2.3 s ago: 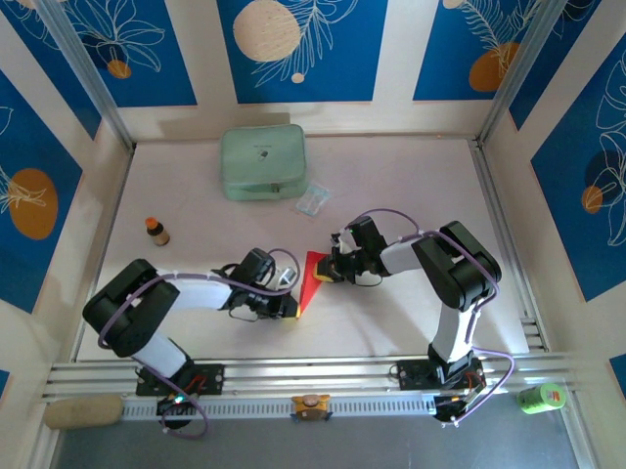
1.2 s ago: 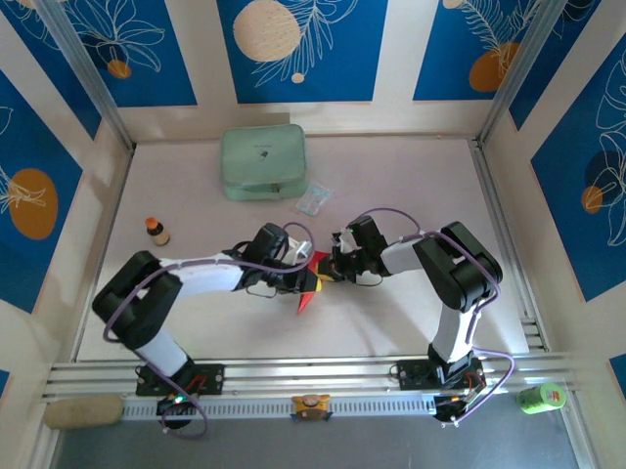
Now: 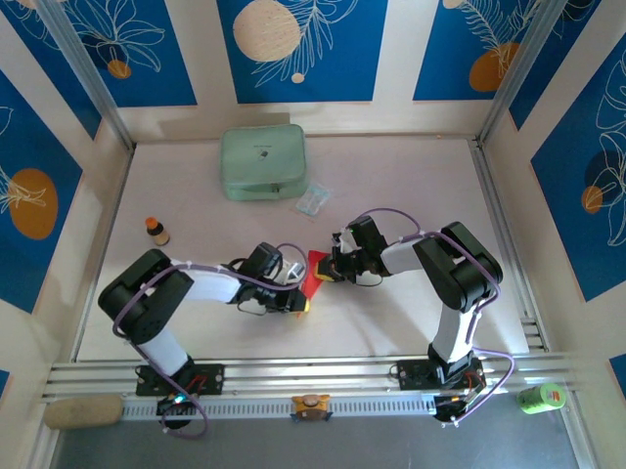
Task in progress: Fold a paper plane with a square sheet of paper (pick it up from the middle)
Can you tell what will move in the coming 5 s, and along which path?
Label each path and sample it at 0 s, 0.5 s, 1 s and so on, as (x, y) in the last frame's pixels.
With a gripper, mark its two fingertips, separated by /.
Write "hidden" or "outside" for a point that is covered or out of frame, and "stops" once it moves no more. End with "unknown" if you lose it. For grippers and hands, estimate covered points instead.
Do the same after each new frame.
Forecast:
robot's left gripper: (307, 310)/(307, 310) (294, 322)/(295, 322) (310, 293)/(311, 293) (318, 282)/(318, 282) (316, 286)/(316, 286) (314, 290)/(315, 290) (314, 296)/(314, 296) stops
robot's right gripper: (317, 273)/(318, 273) (317, 273)/(318, 273) (317, 273)/(318, 273) (318, 272)/(318, 273) (318, 272)/(318, 272) (327, 268)/(328, 269) (320, 278)/(321, 278) (321, 281)/(322, 282) (330, 271)/(330, 272) (338, 264)/(339, 264) (349, 253)/(349, 254)

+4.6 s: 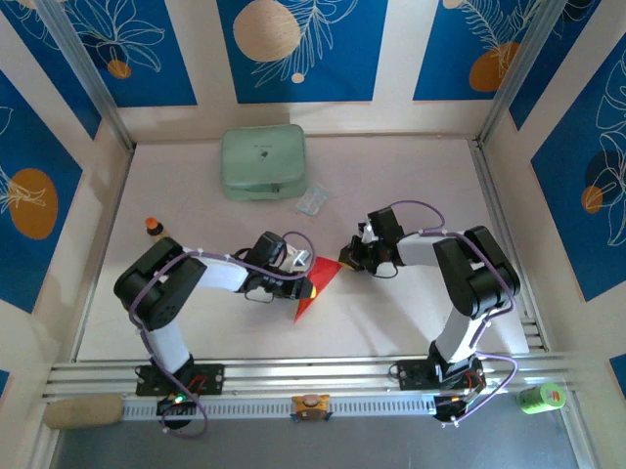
robot's left gripper: (314, 296)/(314, 296) (314, 296)/(314, 296) (313, 296)/(314, 297) (319, 283)/(320, 283) (324, 295)/(325, 295) (320, 295)/(320, 296) (311, 307)/(311, 307) stops
robot's right gripper: (341, 260)/(341, 261) (349, 250)/(350, 251) (330, 273)/(330, 274) (331, 273)/(331, 274) (331, 273)/(331, 274) (331, 273)/(332, 273) (332, 274)/(332, 274) (332, 273)/(333, 273) (330, 272)/(330, 272) (320, 289)/(320, 289) (318, 280)/(318, 280)

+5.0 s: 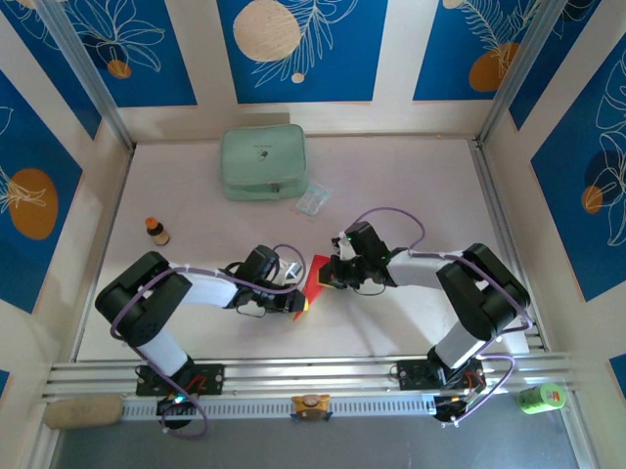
robot's left gripper: (306, 308)/(307, 308) (306, 308)/(307, 308) (307, 308)/(308, 308) (307, 308)/(308, 308) (304, 287)/(311, 287) (297, 290)/(304, 289) (300, 291)/(307, 291) (301, 292)/(308, 291) (306, 292)/(311, 292) stops
robot's right gripper: (319, 280)/(319, 280) (325, 276)/(326, 276) (339, 260)/(340, 260) (349, 241)/(351, 243) (337, 277)/(343, 281) (329, 285)/(336, 288) (325, 284)/(331, 287) (322, 284)/(328, 287) stops

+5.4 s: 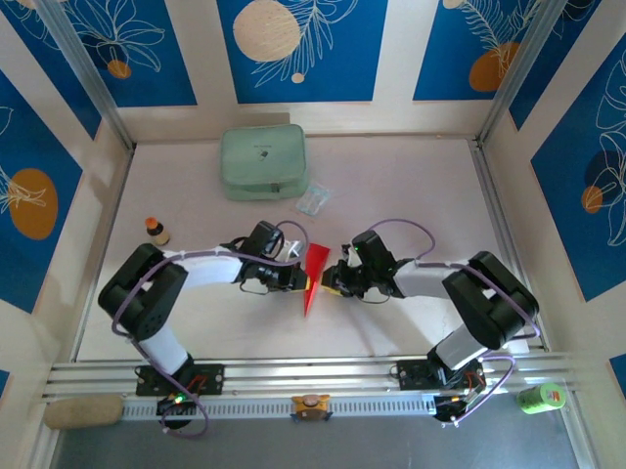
red folded paper plane: (314, 273) (300, 271) (300, 277) (301, 277) (302, 277) (302, 276) (302, 276) (302, 276) (300, 273) stops
robot's left gripper: (308, 288)/(309, 288) (294, 285)/(294, 285) (291, 290)/(294, 291) (291, 291)/(295, 292) (293, 292)/(298, 293) (292, 292)/(299, 294) (290, 292)/(303, 294) (287, 287)/(302, 288) (285, 287)/(301, 287) (286, 278)/(303, 276) (262, 259)/(279, 255)
robot's right gripper: (322, 283)/(327, 285) (327, 277)/(334, 280) (329, 279)/(335, 283) (329, 279)/(335, 283) (329, 279)/(336, 283) (329, 280)/(336, 284) (330, 280)/(336, 284) (340, 278)/(347, 282) (341, 279)/(349, 283) (343, 280)/(350, 284) (327, 267)/(335, 271)

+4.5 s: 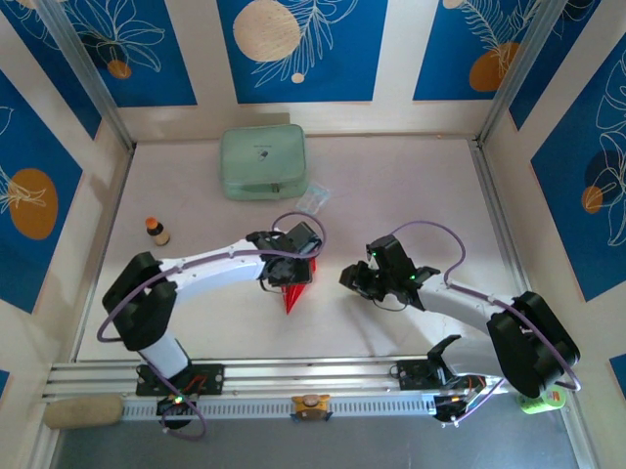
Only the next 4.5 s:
robot's left gripper: (286, 278)/(303, 276) (263, 259)/(280, 255) (254, 267)/(271, 263) (252, 266)/(268, 262) (251, 267)/(268, 262) (233, 257)/(260, 255) (187, 230)/(223, 228) (186, 225)/(220, 228) stops
robot's right gripper: (343, 280)/(350, 284) (328, 267)/(336, 271) (310, 270)/(316, 273) (315, 271)/(315, 271) (317, 267)/(321, 269) (342, 238)/(360, 242) (410, 225)/(435, 227) (402, 219)/(423, 218) (394, 221)/(426, 220) (400, 218)/(432, 219)

